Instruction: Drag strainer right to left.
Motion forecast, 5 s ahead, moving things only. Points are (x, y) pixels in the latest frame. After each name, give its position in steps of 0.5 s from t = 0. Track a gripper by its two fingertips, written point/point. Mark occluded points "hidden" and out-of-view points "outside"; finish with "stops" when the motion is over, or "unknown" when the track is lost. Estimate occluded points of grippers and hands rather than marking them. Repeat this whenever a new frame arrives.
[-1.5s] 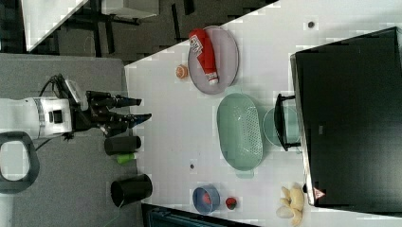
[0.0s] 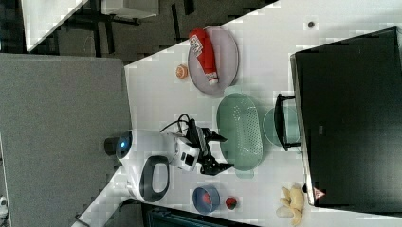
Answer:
green oval strainer: (240, 132) (240, 132) (233, 134) (222, 138) (210, 142) (198, 143) (186, 143) (176, 142) (171, 142) stops
black robot gripper: (227, 139)/(234, 165) (234, 126)/(238, 151) (230, 122)/(233, 147) (218, 125)/(222, 152) (206, 128)/(210, 156) (196, 130)/(199, 156) (187, 132)/(190, 155) (176, 132)/(178, 152) (169, 132)/(171, 152) (169, 135)/(171, 154) (160, 132)/(164, 151)

